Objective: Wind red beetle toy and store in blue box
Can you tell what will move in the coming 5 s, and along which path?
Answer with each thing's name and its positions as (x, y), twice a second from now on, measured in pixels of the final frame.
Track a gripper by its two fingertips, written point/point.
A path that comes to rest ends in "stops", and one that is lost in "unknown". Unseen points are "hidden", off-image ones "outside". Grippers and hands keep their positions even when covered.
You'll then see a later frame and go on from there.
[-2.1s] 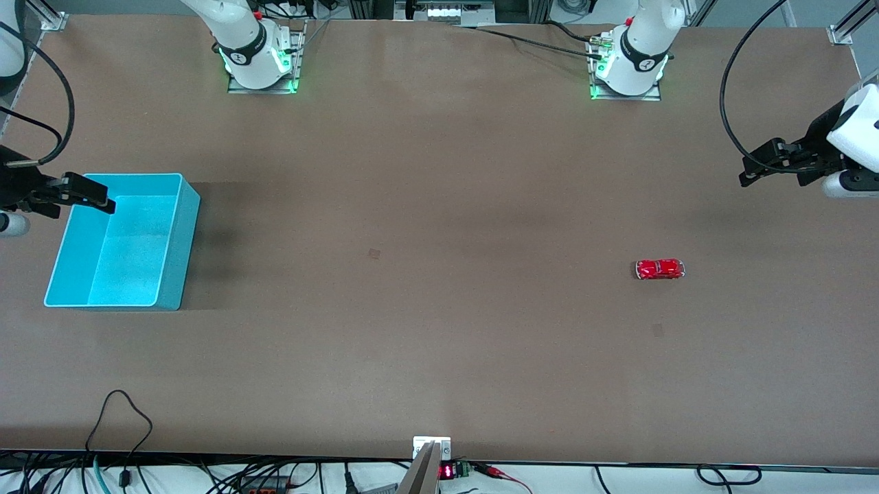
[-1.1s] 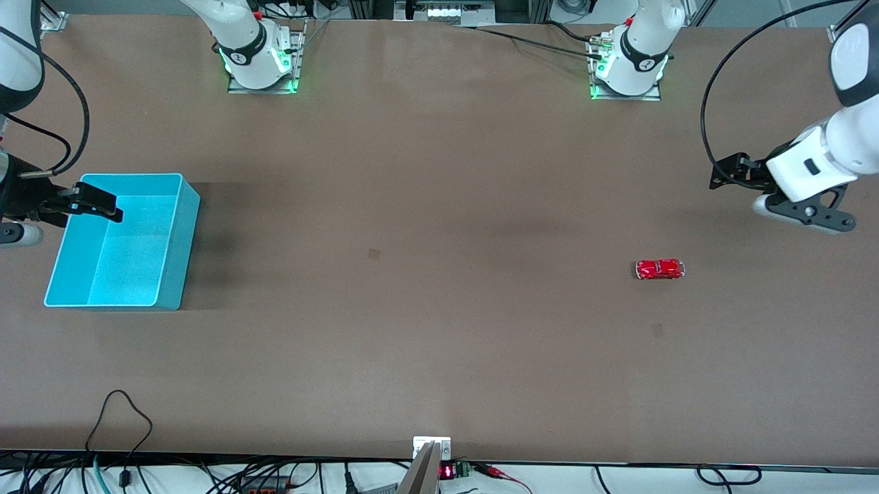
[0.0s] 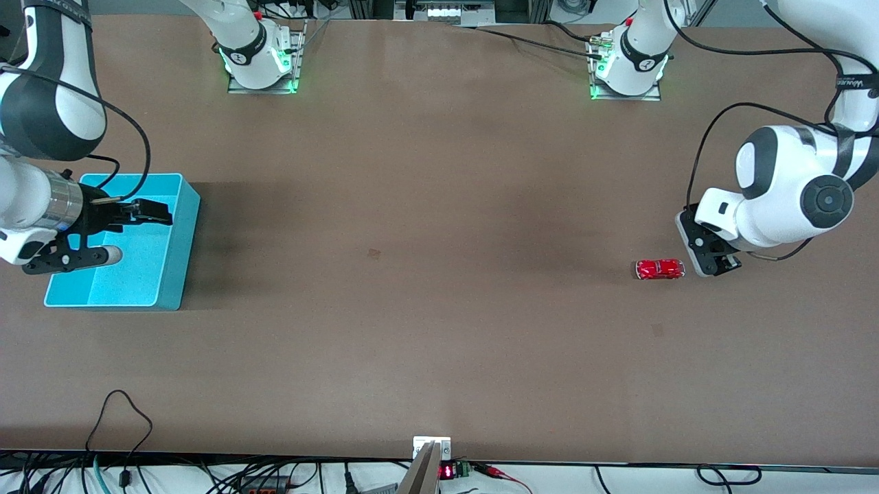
red beetle toy car: (659, 269) (659, 269) (659, 269) (659, 269) (659, 269) (659, 269) (659, 270) (659, 270) (664, 270) (686, 268) (725, 267)
robot's left gripper: (683, 224)/(700, 261) (671, 245)/(679, 282) (662, 251)/(669, 286) (664, 251)/(671, 284) (666, 256)/(671, 282) (665, 256)/(671, 282) (665, 260)/(669, 278) (665, 261)/(668, 277) (665, 261)/(668, 276) (689, 260)/(692, 275) (735, 259)/(737, 275)
robot's right gripper: (122, 227)/(168, 220) (137, 228)/(182, 220) (147, 220)/(191, 211) (146, 218)/(190, 208) (141, 225)/(186, 216) (127, 245)/(175, 236) (125, 248)/(174, 239) (139, 249)/(187, 238) stops

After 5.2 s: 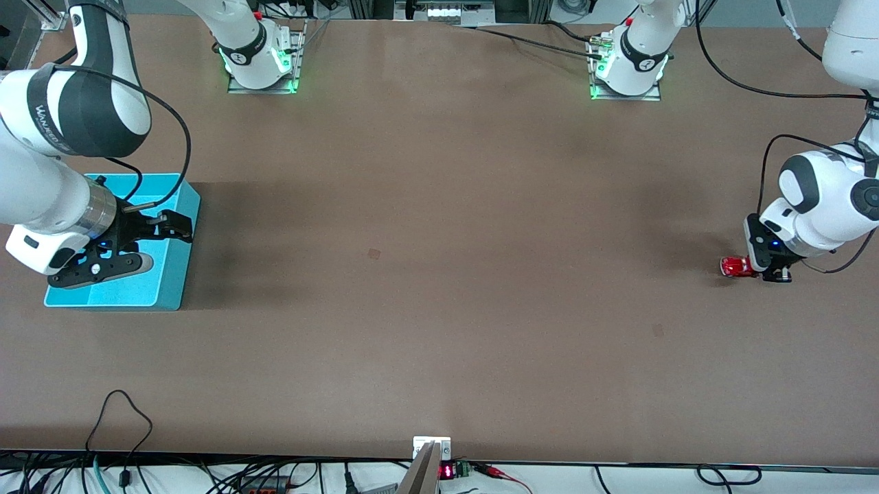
red beetle toy car: (743, 266) (712, 267) (556, 277) (334, 287) (224, 291) stops
robot's left gripper: (750, 259)/(753, 274) (739, 244)/(743, 278) (735, 251)/(737, 290) (692, 254)/(706, 293) (672, 270)/(715, 290) (713, 274)/(762, 280) (743, 234)/(796, 235) (749, 214)/(802, 212) (747, 206)/(800, 203) (750, 197)/(803, 195) (746, 191)/(799, 190)
robot's right gripper: (138, 248)/(187, 238) (138, 248)/(186, 238) (137, 248)/(185, 238) (137, 248)/(185, 238) (132, 248)/(180, 239) (124, 244)/(172, 236) (153, 252)/(196, 237) (196, 267)/(223, 237) (197, 288)/(211, 252) (207, 298)/(217, 263) (207, 299)/(216, 269)

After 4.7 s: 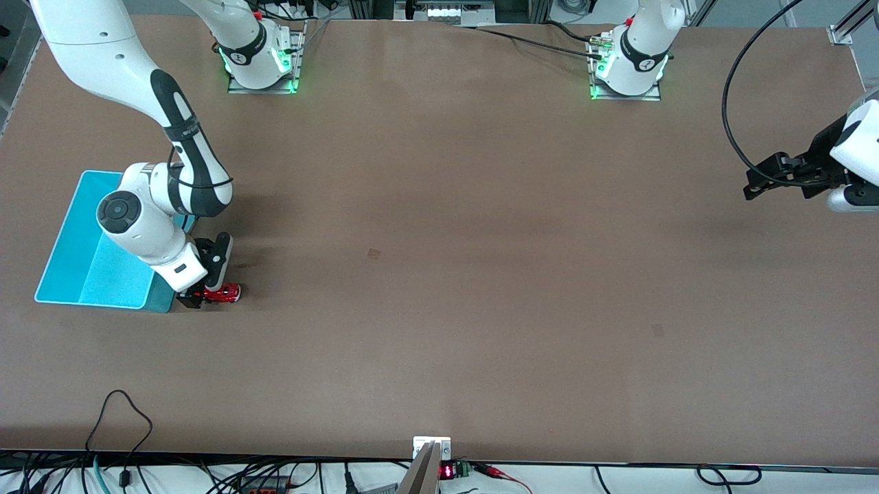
red beetle toy car: (216, 292) (218, 290) (214, 284) (157, 254) (119, 234) (127, 228) (143, 224) stops
robot's right gripper: (207, 300)/(217, 266) (209, 297)/(215, 277) (202, 288)/(213, 273) (153, 250)/(171, 241) (102, 224)/(119, 221) (124, 228)/(140, 227) (134, 218)/(150, 218) (114, 220)/(147, 219) (58, 229)/(100, 225) (45, 218)/(95, 215) (38, 202)/(91, 201)

